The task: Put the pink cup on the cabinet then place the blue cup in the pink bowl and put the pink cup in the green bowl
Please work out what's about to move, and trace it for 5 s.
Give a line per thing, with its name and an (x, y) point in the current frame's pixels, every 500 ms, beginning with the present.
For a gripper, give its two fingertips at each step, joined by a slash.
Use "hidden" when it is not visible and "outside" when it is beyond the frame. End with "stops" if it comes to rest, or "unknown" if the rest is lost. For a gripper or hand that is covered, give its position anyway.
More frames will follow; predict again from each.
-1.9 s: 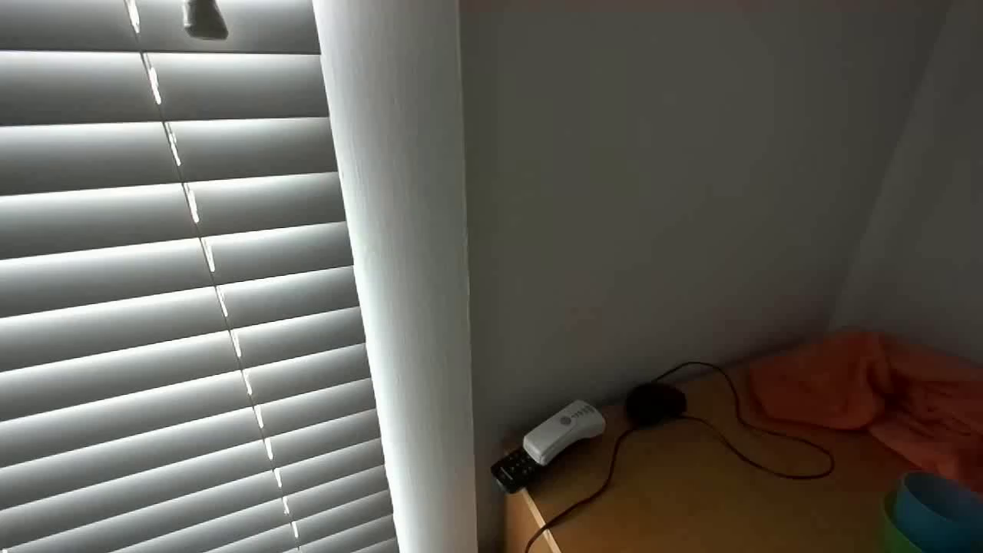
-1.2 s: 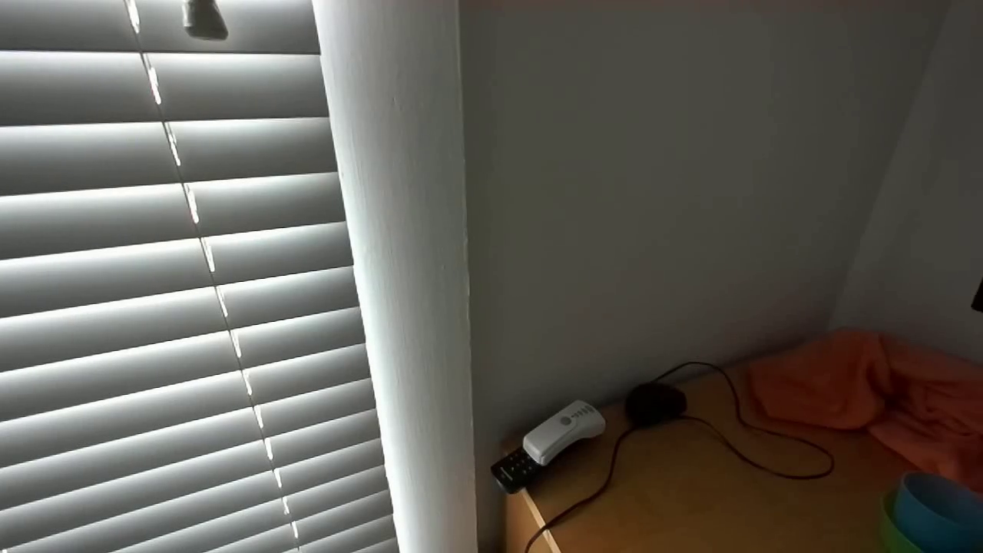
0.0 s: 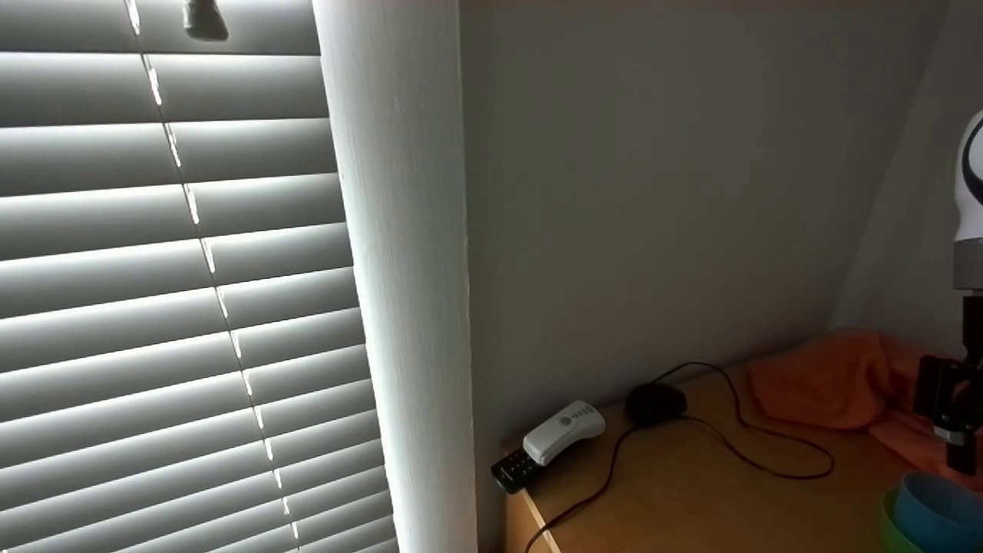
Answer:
pink cup: hidden hidden hidden hidden hidden hidden hidden (870, 506) (852, 531) (837, 528) (837, 528)
black robot gripper: (960, 472)/(981, 510) (925, 533)/(981, 542) (902, 551)/(981, 551) (911, 551)/(981, 551) (935, 551)/(949, 551) (902, 526)/(915, 527) (868, 499)/(881, 501) (836, 485)/(848, 488) (816, 507)/(832, 512) (794, 491)/(832, 508) (778, 443)/(870, 480)

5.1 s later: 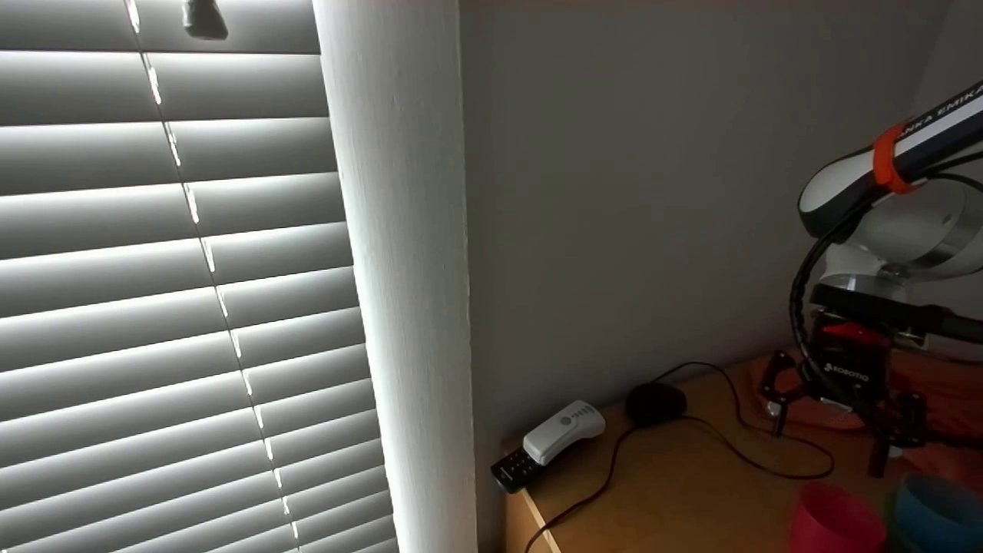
blue cup: (942, 518) (942, 518) (943, 519) (946, 520) (949, 520) (960, 516) (971, 512) (970, 529) (955, 551) hidden hidden
black robot gripper: (776, 436)/(875, 476) (860, 432)/(963, 470) (887, 448)/(966, 477) (899, 468)/(948, 487) (912, 485)/(934, 495) (931, 481)/(951, 489) (951, 477)/(967, 483) (951, 500)/(966, 504) (925, 537)/(942, 541) (916, 551)/(932, 551) (892, 551)/(952, 551)

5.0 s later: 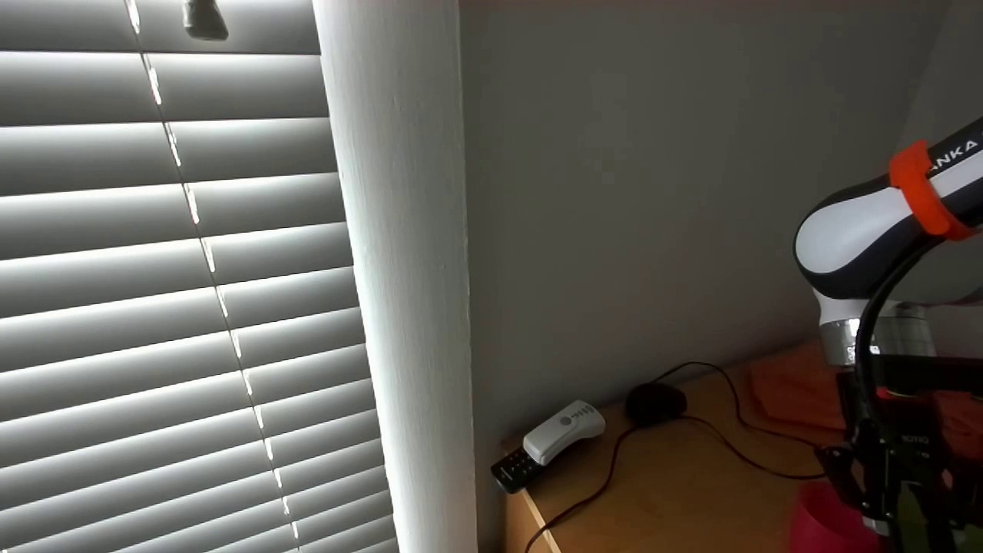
pink cup: (837, 528) (837, 528) (838, 527) (839, 526) (846, 514) (866, 471) (929, 457) (953, 500) (957, 515) (959, 521) (961, 527)
black robot gripper: (892, 551)/(952, 551) (852, 506)/(954, 511) (857, 508)/(929, 513) (866, 513)/(902, 518) (878, 506)/(888, 511) (900, 462)/(912, 468) (974, 448)/(981, 454) (981, 492)/(981, 498) (981, 506)/(981, 513) (965, 485)/(981, 503) (949, 464)/(981, 493)

